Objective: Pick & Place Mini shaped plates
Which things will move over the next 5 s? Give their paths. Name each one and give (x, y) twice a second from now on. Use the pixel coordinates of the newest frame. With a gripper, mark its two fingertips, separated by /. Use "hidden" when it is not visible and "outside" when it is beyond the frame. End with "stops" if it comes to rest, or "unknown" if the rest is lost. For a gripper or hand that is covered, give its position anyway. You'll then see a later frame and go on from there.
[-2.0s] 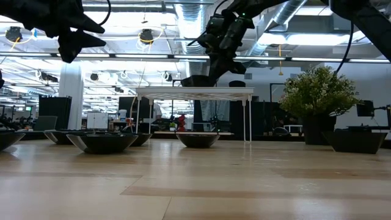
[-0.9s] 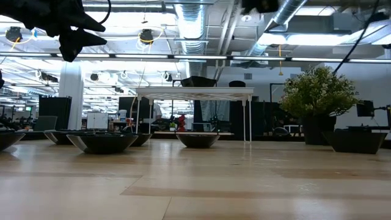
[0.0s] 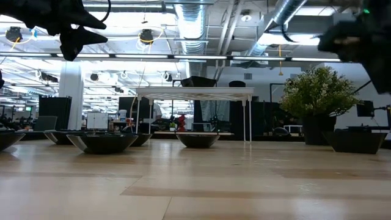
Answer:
black square mini plate: (355, 142) (355, 142) (355, 142) (355, 142) (355, 142) (355, 142) (354, 142) (356, 142) (296, 63) (237, 8) (199, 27)
left gripper: (106, 27)/(108, 40) (107, 25)/(109, 38) (108, 23)/(109, 36) (108, 22)/(109, 35) (108, 21)/(110, 35) (109, 20)/(110, 34) (109, 19)/(110, 32) (109, 17)/(111, 31) (109, 16)/(111, 30) (109, 13)/(111, 28) (110, 9)/(112, 24)
right gripper: (378, 93)/(390, 90) (388, 121)/(390, 118) (384, 128)/(390, 127) (378, 131)/(390, 131) (376, 137)/(390, 137) (373, 139)/(390, 141) (372, 141)/(384, 143) (373, 139)/(379, 142) (313, 61)/(316, 64) (247, 10)/(250, 14) (206, 31)/(209, 35)

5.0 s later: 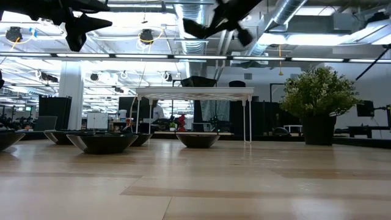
black square mini plate: (197, 29) (191, 51) (195, 67) (197, 68) (196, 68) (197, 70) (199, 71) (198, 70) stops
left gripper: (111, 9)/(112, 24) (111, 7)/(113, 22) (111, 4)/(113, 19) (111, 2)/(114, 17) (112, 1)/(114, 17) stops
right gripper: (203, 32)/(206, 36) (198, 54)/(201, 58) (203, 70)/(206, 73) (205, 72)/(207, 75) (203, 72)/(206, 75) (205, 73)/(207, 76) (207, 74)/(209, 77) (206, 74)/(208, 77) stops

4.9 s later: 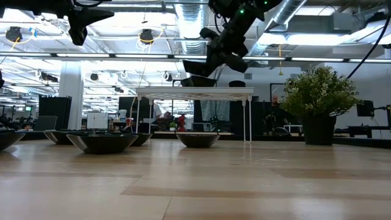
black square mini plate: (197, 68) (197, 71) (198, 71) (198, 77) (192, 77) (190, 76) (193, 77) stops
left gripper: (112, 0)/(114, 14) (112, 0)/(114, 13) (112, 0)/(114, 13) (112, 0)/(114, 12) (112, 0)/(114, 11) (112, 0)/(114, 10) (112, 0)/(115, 10) (113, 0)/(116, 10) (113, 0)/(116, 8) stops
right gripper: (203, 71)/(206, 75) (205, 75)/(207, 78) (205, 75)/(208, 78) (203, 77)/(207, 79) (198, 76)/(203, 77) (196, 68)/(200, 70) (196, 57)/(199, 60) (198, 52)/(200, 55) (195, 52)/(197, 54) (186, 59)/(189, 61) (183, 68)/(186, 70)

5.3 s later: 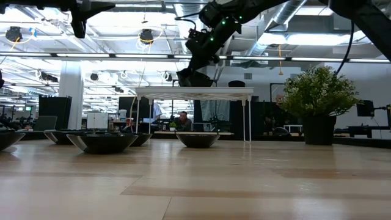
right gripper: (185, 73)/(187, 75) (185, 70)/(187, 71) (188, 67)/(190, 68) (189, 71)/(191, 72) (189, 75)/(192, 76) (191, 68)/(194, 70) (189, 52)/(193, 54) (181, 44)/(185, 47) (177, 45)/(182, 48) (197, 50)/(202, 53) (233, 54)/(237, 57)

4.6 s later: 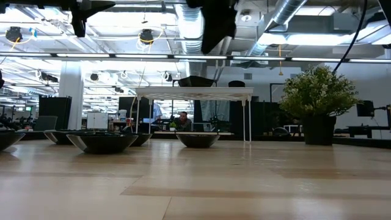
black round mini plate: (198, 141) (198, 141) (198, 141) (198, 141) (198, 141) (198, 141) (198, 141) (197, 141) (196, 141) (194, 138) (190, 124)
right gripper: (201, 51)/(206, 54) (241, 55)/(245, 58) (258, 62)/(262, 65) (242, 75)/(246, 79) (227, 88)/(232, 93) (218, 105)/(227, 112) (211, 120)/(222, 129) (210, 125)/(220, 134) (208, 131)/(217, 138) (206, 133)/(214, 140) (203, 122)/(208, 127)

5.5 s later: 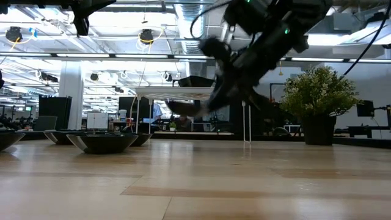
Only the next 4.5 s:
black round mini plate: (186, 109) (165, 43) (172, 29) (171, 29) (170, 27) (165, 33) (164, 34) (164, 35) (162, 36) (161, 33)
left gripper: (114, 0)/(117, 0) (114, 0)/(116, 0) (129, 12)/(131, 26) (140, 19)/(140, 33) (150, 25)/(148, 37) (152, 27)/(150, 39) (152, 32)/(150, 42) (151, 33)/(148, 44) (151, 32)/(148, 43) (150, 34)/(149, 38)
right gripper: (200, 111)/(203, 115) (181, 48)/(184, 53) (183, 28)/(186, 32) (182, 27)/(185, 32) (181, 26)/(185, 30) (179, 32)/(183, 36) (178, 33)/(182, 37) stops

